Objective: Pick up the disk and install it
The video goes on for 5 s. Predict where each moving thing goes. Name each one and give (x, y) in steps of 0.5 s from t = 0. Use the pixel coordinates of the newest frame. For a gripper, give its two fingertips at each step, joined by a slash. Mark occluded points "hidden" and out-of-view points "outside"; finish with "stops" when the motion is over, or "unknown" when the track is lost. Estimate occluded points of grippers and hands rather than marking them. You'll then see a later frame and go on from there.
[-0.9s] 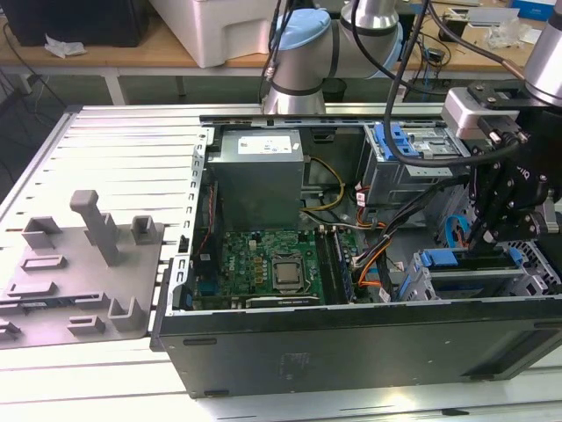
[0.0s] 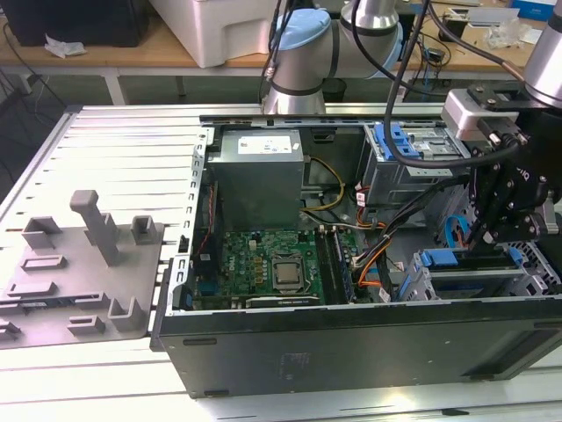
gripper: (477, 244)/(479, 248) (476, 244)/(479, 249) (476, 245)/(478, 249) (475, 246)/(478, 250) (475, 247)/(477, 251) (475, 247)/(477, 251) (473, 237)/(483, 255) (478, 219)/(494, 245) (481, 209)/(498, 234) (476, 207)/(493, 233) (481, 217)/(486, 225)

